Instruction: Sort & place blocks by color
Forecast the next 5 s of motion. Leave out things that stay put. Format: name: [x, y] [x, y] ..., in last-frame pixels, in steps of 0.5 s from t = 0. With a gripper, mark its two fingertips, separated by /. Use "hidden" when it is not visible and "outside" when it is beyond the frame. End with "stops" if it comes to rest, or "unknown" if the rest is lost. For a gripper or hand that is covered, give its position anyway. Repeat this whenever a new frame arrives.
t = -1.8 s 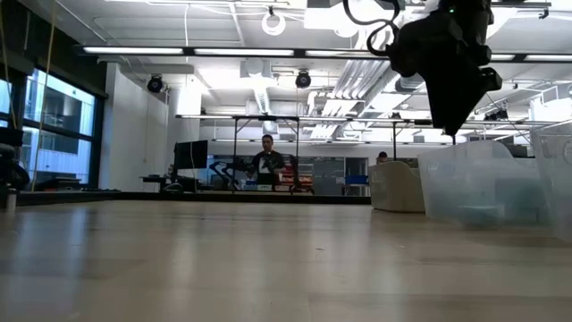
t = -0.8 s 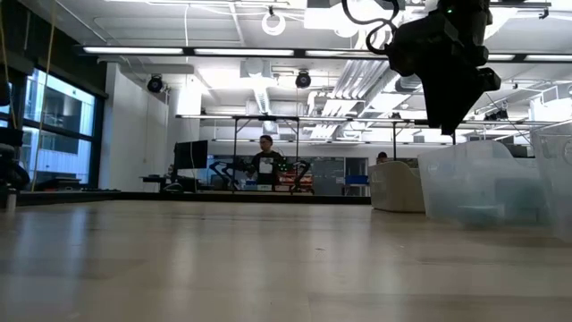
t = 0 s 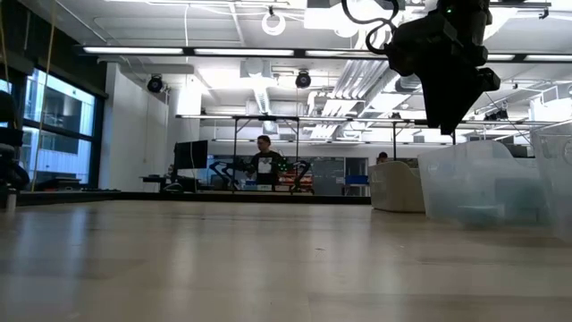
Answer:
red block: hidden hidden hidden hidden hidden [169, 85] [234, 25] [258, 4] [256, 9] [260, 34] [268, 39]
robot's left gripper: outside outside outside outside outside [165, 103]/[164, 102] [250, 29]/[250, 28] outside [251, 14]/[251, 13] [254, 44]/[254, 44] [261, 60]/[261, 60]
robot's right gripper: [433, 129]/[444, 134] [433, 129]/[444, 134] [432, 128]/[444, 134] [411, 109]/[426, 122] [324, 18]/[336, 47] [302, 11]/[317, 46] outside/[298, 26] outside [281, 14]/[295, 45] [273, 27]/[288, 57] [269, 31]/[284, 62]

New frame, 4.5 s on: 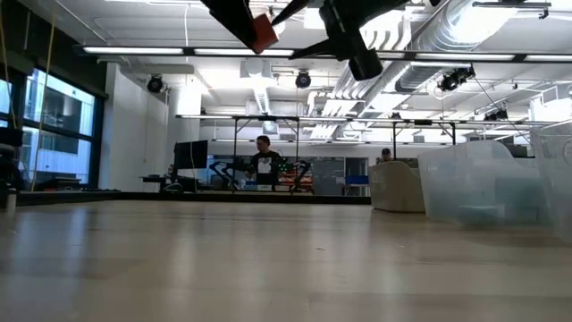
red block: [260, 34] [268, 39] [276, 45] [294, 55] [311, 65] [425, 64] [534, 62] hidden hidden hidden hidden
robot's left gripper: [254, 44]/[254, 44] [261, 60]/[261, 60] [272, 56]/[272, 56] [273, 57]/[273, 56] [257, 65]/[254, 60] [233, 73]/[228, 69] [233, 72]/[229, 67] [234, 72]/[230, 67] [234, 72]/[230, 67] [235, 69]/[231, 62] outside
robot's right gripper: [273, 27]/[288, 57] [269, 31]/[284, 62] [269, 37]/[281, 63] [270, 39]/[278, 57] [289, 57]/[300, 75] [377, 61]/[391, 78] [550, 68]/[567, 80] outside outside outside outside

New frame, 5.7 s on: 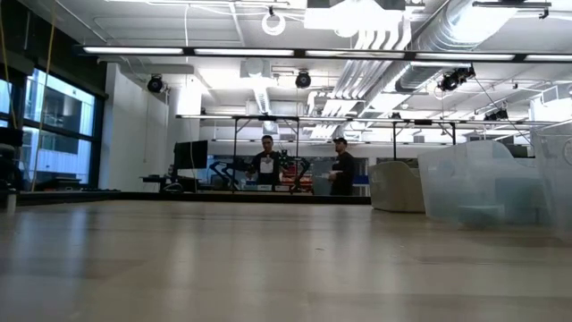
robot's left gripper: outside outside [135, 50]/[124, 34] [134, 69]/[123, 55] stops
robot's right gripper: outside outside outside outside outside outside/[450, 14] [472, 29]/[458, 48] [473, 54]/[458, 73] stops

